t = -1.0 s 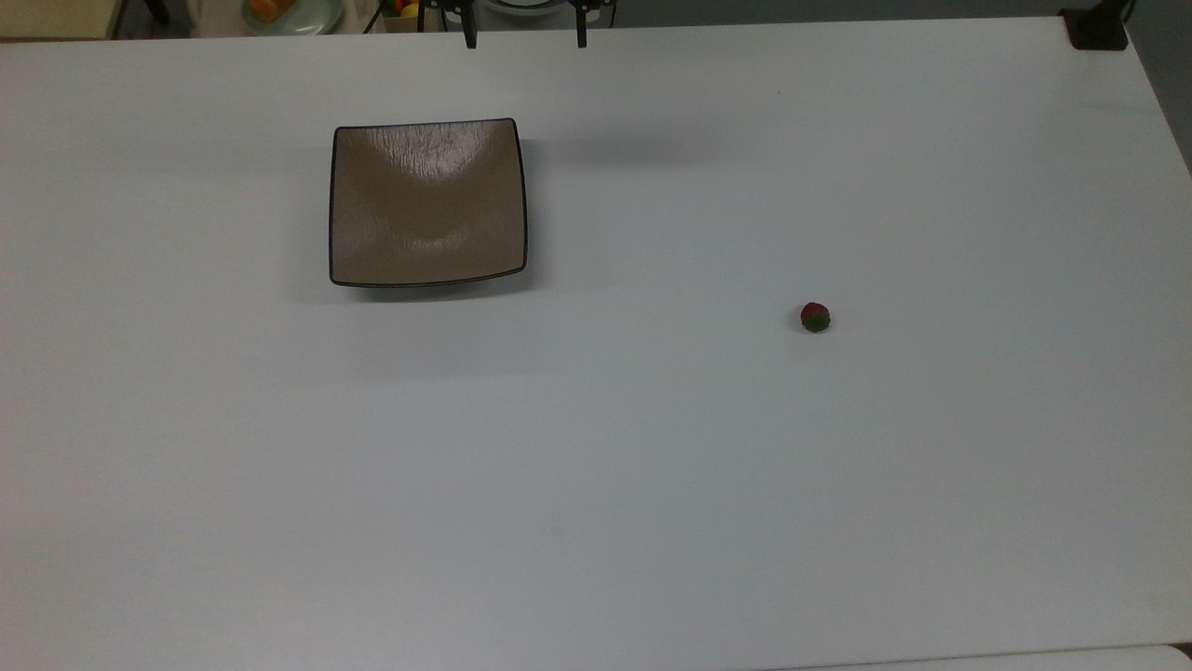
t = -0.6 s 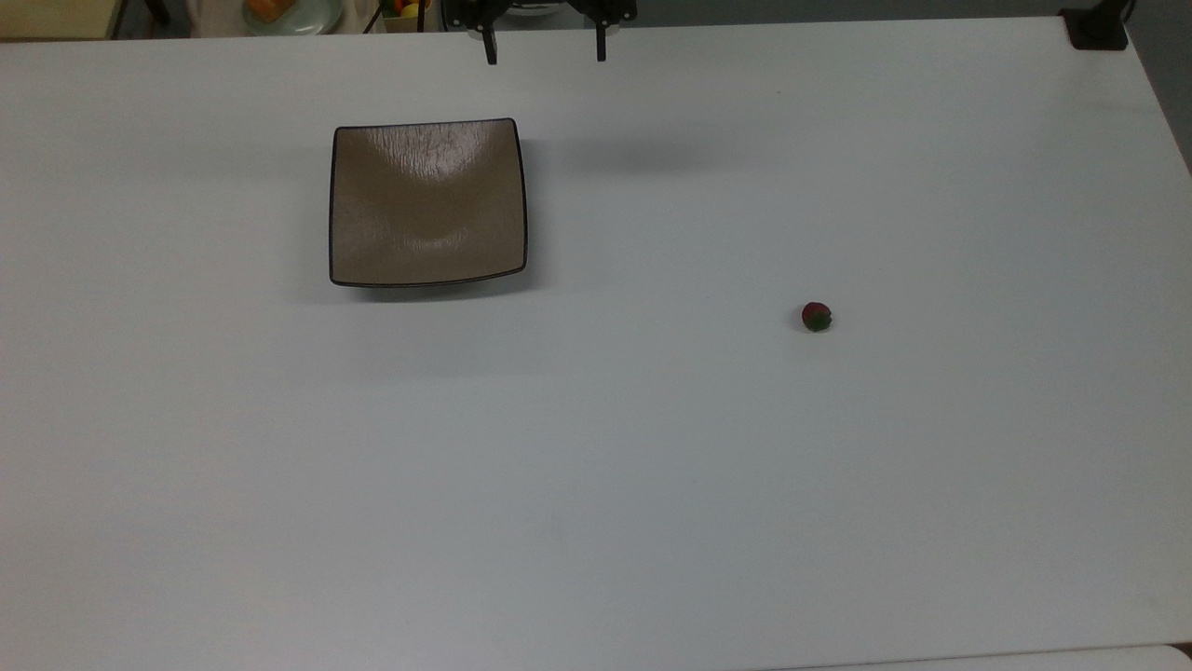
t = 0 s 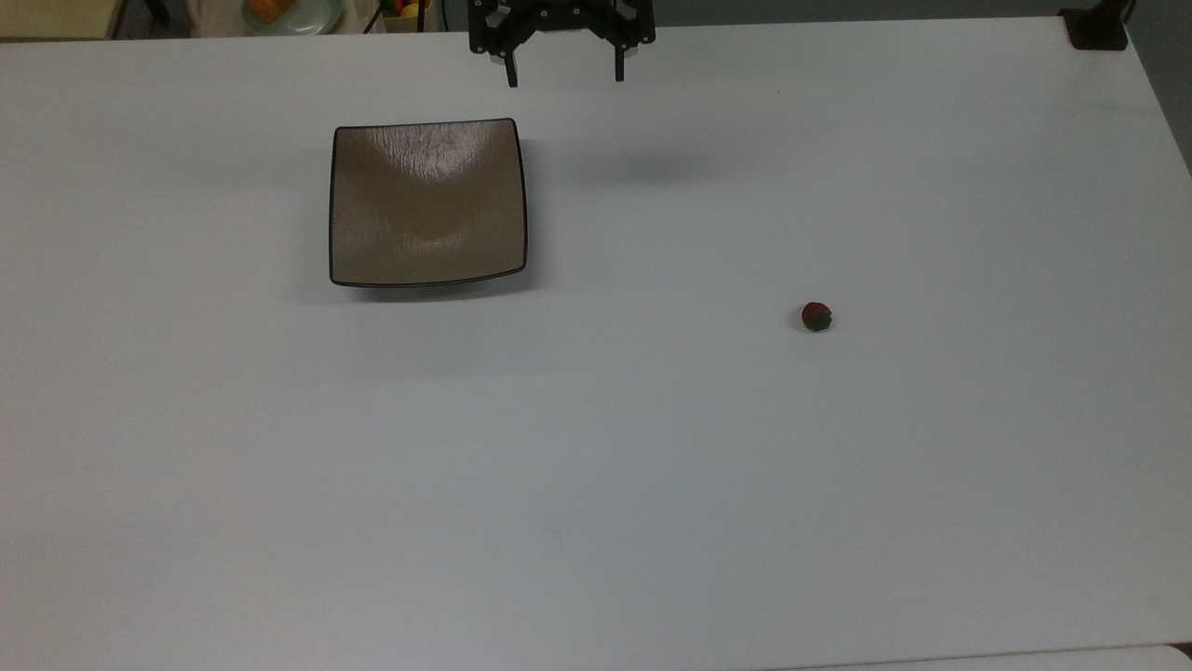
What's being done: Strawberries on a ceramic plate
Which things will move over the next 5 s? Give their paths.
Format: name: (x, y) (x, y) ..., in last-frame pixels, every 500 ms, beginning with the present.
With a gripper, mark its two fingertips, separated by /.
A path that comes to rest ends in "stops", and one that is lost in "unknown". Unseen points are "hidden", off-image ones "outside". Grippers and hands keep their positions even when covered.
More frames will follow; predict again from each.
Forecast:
small red strawberry: (816, 317) (816, 317) (816, 317) (816, 317) (816, 317) (816, 317) (816, 317) (813, 312) (785, 261) (690, 129) (565, 46)
gripper: (517, 79)/(613, 74) (559, 111)/(655, 101) (691, 175)/(784, 157) (766, 256)/(853, 240) (786, 295)/(867, 277) (778, 320)/(853, 302) (785, 329)/(835, 316) (801, 330)/(826, 323) (776, 280)/(804, 275) (684, 144)/(716, 140) (550, 37)/(582, 29)

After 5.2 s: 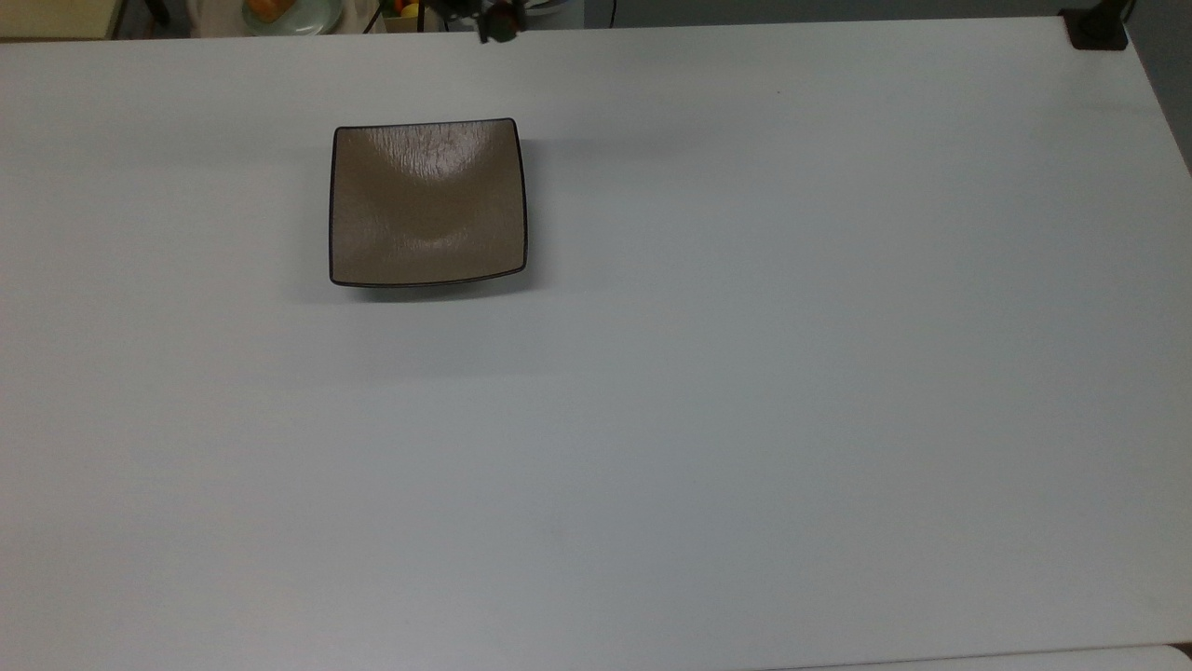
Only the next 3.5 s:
small red strawberry: (501, 22) (437, 65) (423, 139) (424, 196) (413, 214) stops
gripper: (487, 35)/(518, 26) (404, 59)/(433, 46) (408, 160)/(434, 148) (416, 215)/(441, 204) (371, 214)/(447, 188) (342, 106)/(440, 99) (388, 47)/(489, 46) (488, 71)/(586, 63)

